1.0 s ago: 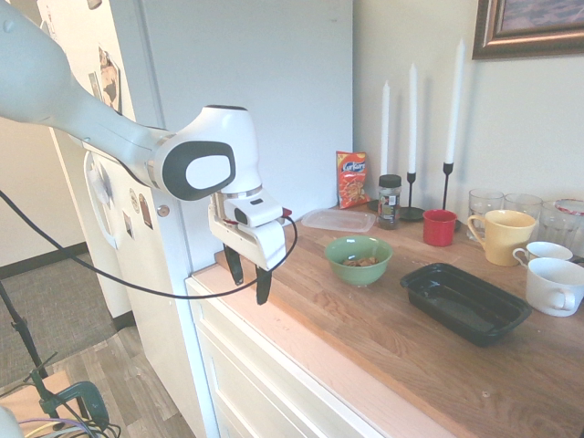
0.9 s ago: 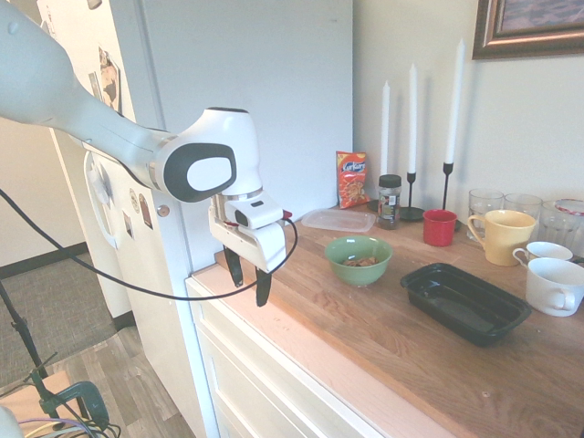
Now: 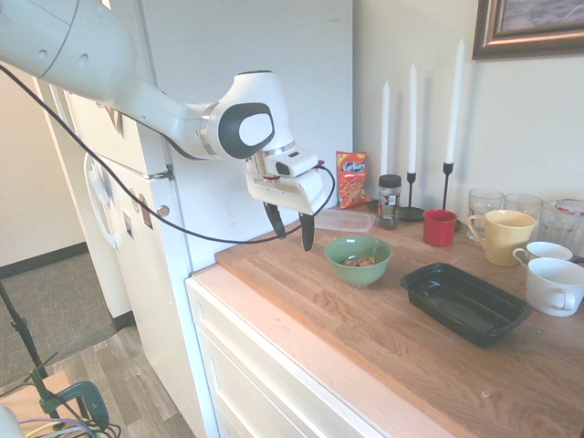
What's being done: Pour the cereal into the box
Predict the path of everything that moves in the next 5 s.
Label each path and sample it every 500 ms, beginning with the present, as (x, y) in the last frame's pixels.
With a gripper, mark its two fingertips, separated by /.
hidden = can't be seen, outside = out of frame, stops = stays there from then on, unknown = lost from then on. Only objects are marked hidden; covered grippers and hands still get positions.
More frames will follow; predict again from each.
green bowl: (359, 261) (359, 261) (359, 261) (359, 261) (359, 261) (360, 261) (367, 246) (380, 221) (394, 215) (405, 227) (417, 238)
brown cereal pieces: (360, 263) (360, 263) (360, 263) (360, 263) (362, 263) (364, 263) (369, 250) (379, 228) (393, 226) (408, 242) (424, 258)
robot gripper: (282, 237)/(307, 250) (305, 241)/(329, 249) (321, 253)/(345, 258) (327, 261)/(350, 265) (334, 260)/(353, 264) (340, 258)/(348, 263) (344, 243)/(350, 247) (353, 216)/(358, 220) (367, 204)/(372, 209) (382, 207)/(388, 214) (397, 210)/(404, 218)

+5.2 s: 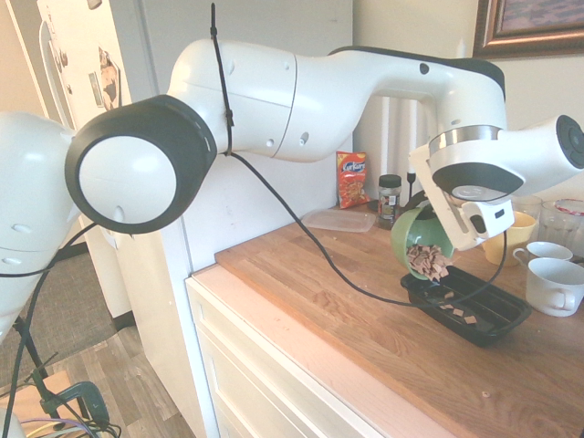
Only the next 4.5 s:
green bowl: (422, 243) (425, 242) (432, 247) (433, 236) (394, 214) (370, 218) (349, 229) (343, 234) (341, 237) (340, 239)
brown cereal pieces: (430, 265) (444, 289) (452, 304) stops
robot gripper: (402, 212)/(410, 220) (409, 209)/(417, 217) (417, 215)/(426, 222) (411, 204)/(421, 212) (365, 198)/(371, 203) (343, 213)/(350, 217) (326, 229)/(333, 230) (321, 235)/(329, 236) (318, 238)/(327, 239) (317, 240)/(327, 241)

